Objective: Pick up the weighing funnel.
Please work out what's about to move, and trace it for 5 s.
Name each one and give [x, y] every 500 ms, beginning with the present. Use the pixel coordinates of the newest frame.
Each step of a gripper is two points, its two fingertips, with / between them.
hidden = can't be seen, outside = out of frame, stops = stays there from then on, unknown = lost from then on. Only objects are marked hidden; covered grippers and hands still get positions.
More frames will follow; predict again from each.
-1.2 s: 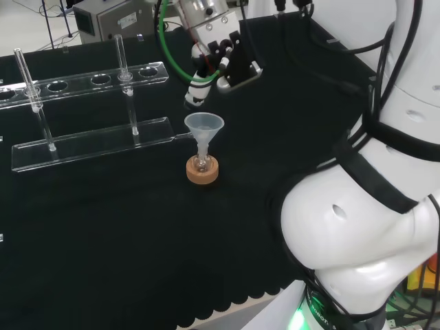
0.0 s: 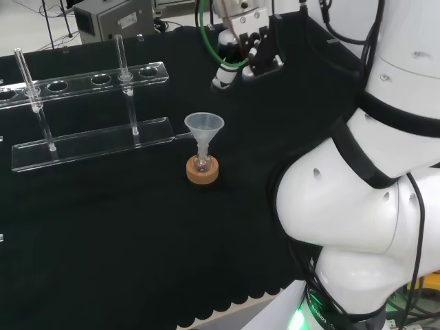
robot gripper: [215, 89]/[220, 70] [216, 96]/[220, 77] [218, 105]/[222, 86] [217, 119]/[220, 99] [215, 128]/[218, 108] [213, 134]/[216, 115] [211, 137]/[213, 119] [209, 139]/[212, 120] [207, 140]/[210, 121] [205, 141]/[207, 124] [203, 140]/[205, 127]

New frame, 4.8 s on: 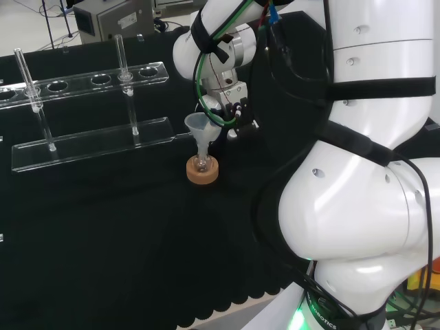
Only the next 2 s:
small clear weighing funnel: [193, 134] [192, 133] [195, 128] [203, 111] [208, 100]
robot gripper: [203, 141]/[206, 126] [201, 140]/[203, 129] [203, 134]/[205, 124] [211, 118]/[213, 107] [215, 109]/[217, 98]

